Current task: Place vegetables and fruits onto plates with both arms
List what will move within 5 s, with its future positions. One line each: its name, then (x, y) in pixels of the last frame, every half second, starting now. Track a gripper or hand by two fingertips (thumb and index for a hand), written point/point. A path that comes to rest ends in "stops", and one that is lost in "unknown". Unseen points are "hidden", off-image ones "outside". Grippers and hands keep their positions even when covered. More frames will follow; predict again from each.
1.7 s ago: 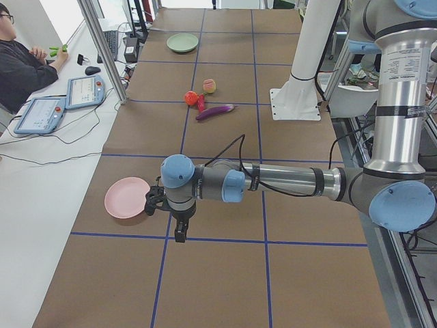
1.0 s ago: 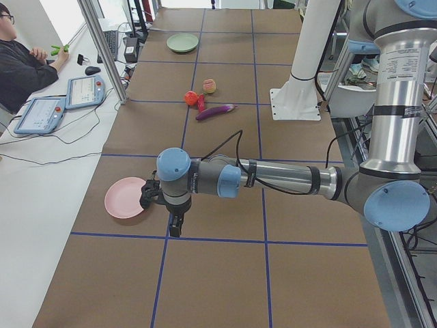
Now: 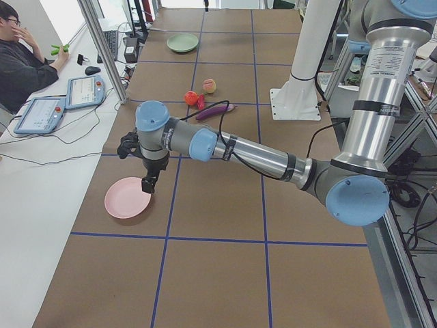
purple eggplant: (215, 111) (215, 111) (215, 111) (215, 111) (215, 111) (215, 111) (215, 111) (211, 109) (206, 107) (202, 104) (177, 117)
robot's left gripper: (151, 190)/(162, 170) (153, 159)/(164, 141) (171, 127)/(175, 111) (192, 110)/(192, 97) (207, 108)/(205, 96) (212, 110)/(210, 99) (213, 114)/(211, 103) (213, 113)/(212, 106) (211, 110)/(210, 105) (201, 106)/(199, 102) (176, 114)/(176, 110)
robot's right gripper: (207, 13)/(205, 7) (206, 14)/(205, 8) (205, 15)/(203, 10) (203, 16)/(201, 11) (198, 15)/(197, 11) (191, 20)/(192, 16) (188, 23)/(191, 19) (191, 30)/(193, 27) (196, 42)/(198, 38) (199, 60)/(200, 54) (199, 78)/(200, 70)

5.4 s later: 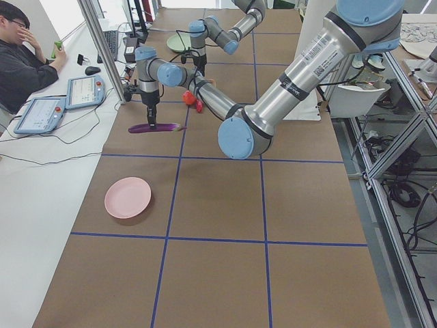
purple eggplant: (156, 128) (146, 141) (135, 155) (133, 157) (132, 162) (131, 172) (131, 182) (130, 190) stops
yellow-pink peach: (210, 86) (210, 86) (210, 86) (210, 86) (209, 82) (203, 71) (197, 61) (190, 50) (181, 40) (172, 31) (170, 28)
robot's left gripper: (154, 130)/(154, 126) (137, 146)/(138, 141) (133, 156)/(134, 152) (130, 159)/(132, 154) (128, 165)/(130, 160) (124, 186)/(127, 182) (126, 192)/(129, 188) (120, 183)/(129, 174) (132, 153)/(137, 140) (155, 124)/(154, 112) (174, 116)/(166, 108)
robot's right gripper: (201, 86)/(202, 77) (203, 88)/(205, 78) (205, 88)/(206, 78) (207, 92)/(208, 81) (208, 91)/(209, 82) (204, 80)/(207, 71) (196, 68)/(199, 61) (184, 54)/(188, 46) (175, 41)/(178, 32) (168, 33)/(170, 24) (166, 33)/(168, 24)

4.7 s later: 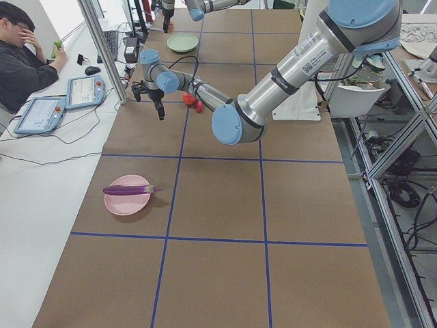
red chili pepper: (200, 102) (200, 102) (200, 102) (200, 102) (200, 102) (200, 102) (200, 102) (200, 102) (200, 102) (198, 102) (191, 98)
yellow-pink peach: (169, 27) (171, 29) (174, 30) (176, 30) (178, 31) (177, 35) stops
hand on the left: (22, 39)/(20, 29) (22, 39)/(20, 29) (22, 39)/(21, 30) (22, 39)/(21, 30) (22, 39)/(21, 30) (22, 39)/(21, 30) (22, 39)/(21, 30) (19, 38)/(18, 30) stops
robot's left gripper: (164, 119)/(159, 108) (182, 116)/(171, 109) (193, 112)/(180, 107) (200, 110)/(187, 106) (202, 111)/(189, 106) (203, 110)/(190, 105) (207, 110)/(194, 105) (208, 110)/(196, 106) (204, 111)/(198, 109) (197, 106)/(193, 105) (189, 103)/(185, 102)
robot's right gripper: (166, 33)/(168, 24) (167, 34)/(169, 25) (172, 35)/(172, 27) (173, 35)/(174, 26) (176, 37)/(176, 28) (177, 37)/(178, 29) (175, 33)/(177, 25) (175, 29)/(176, 22) (174, 27)/(176, 20) (174, 25)/(176, 19) (177, 27)/(180, 22)

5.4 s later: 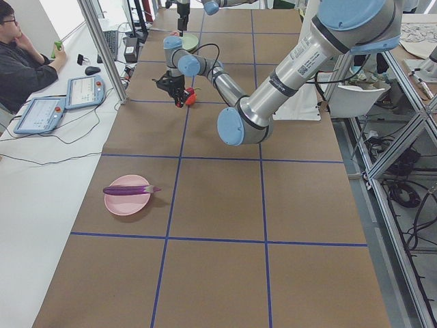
red chili pepper: (186, 96) (170, 116) (154, 137) (146, 154) (141, 166) (135, 171) (128, 175) (122, 179) (117, 183) (119, 187) (120, 191)
robot's left gripper: (179, 109)/(175, 107) (160, 124)/(157, 121) (141, 147)/(138, 144) (131, 165)/(129, 162) (127, 176)/(126, 172) (121, 179)/(121, 175) (115, 180)/(115, 176) (103, 185)/(104, 181) (97, 184)/(99, 181) (100, 186)/(102, 184) (100, 192)/(103, 190)
robot's right gripper: (182, 39)/(185, 34) (182, 58)/(186, 52) (181, 76)/(186, 69) (183, 86)/(188, 78) (185, 91)/(190, 82) (185, 92)/(190, 83) (185, 92)/(190, 83) (186, 92)/(191, 84) stops

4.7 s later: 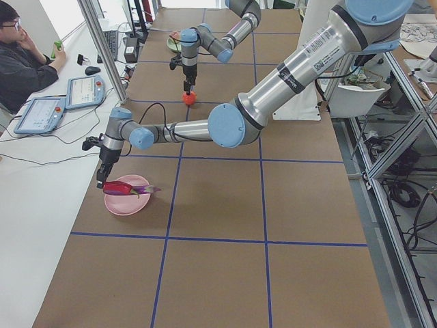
red chili pepper: (119, 188) (121, 194) (123, 199) (124, 203) stops
round red fruit: (189, 98) (189, 98) (189, 98) (189, 98) (189, 98) (189, 98) (184, 84) (178, 71) (174, 55) (169, 39) (175, 38)
robot's left gripper: (99, 189)/(102, 187) (102, 195)/(105, 192) (104, 198)/(107, 195) (102, 198)/(110, 190) (102, 198)/(110, 189) (102, 197)/(110, 189) (99, 190)/(108, 182) (110, 179)/(119, 169) (125, 172)/(133, 159) (131, 168)/(139, 154) (132, 168)/(140, 154)
robot's right gripper: (188, 95)/(192, 86) (188, 95)/(193, 86) (189, 97)/(193, 87) (188, 99)/(192, 89) (187, 100)/(190, 91) (186, 101)/(190, 92) (184, 97)/(187, 89) (178, 77)/(181, 71) (170, 57)/(172, 50) (169, 39)/(169, 32) (176, 38)/(176, 31)

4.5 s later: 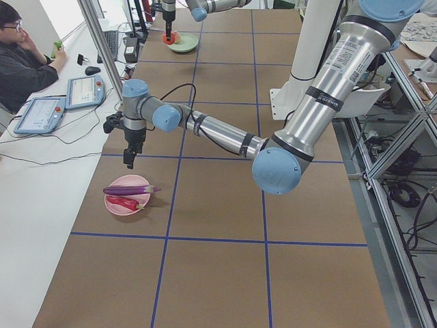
round red fruit: (169, 38) (175, 38) (182, 39) (188, 40) stops
robot's left gripper: (131, 168)/(139, 153) (132, 169)/(141, 154) (135, 177)/(144, 161) (154, 192)/(162, 173) (179, 199)/(188, 179) (184, 213)/(195, 193) (187, 232)/(198, 209) (188, 238)/(199, 215) (188, 239)/(197, 215) (187, 239)/(197, 215) (184, 248)/(195, 224)
robot's right gripper: (170, 38)/(170, 31) (177, 38)/(177, 31) (185, 41)/(184, 35) (187, 43)/(187, 37) (188, 42)/(187, 35) (193, 25)/(193, 20) (207, 14)/(206, 10) (218, 11)/(218, 7) (218, 7)/(219, 3) (222, 4)/(222, 0) (223, 5)/(223, 1)

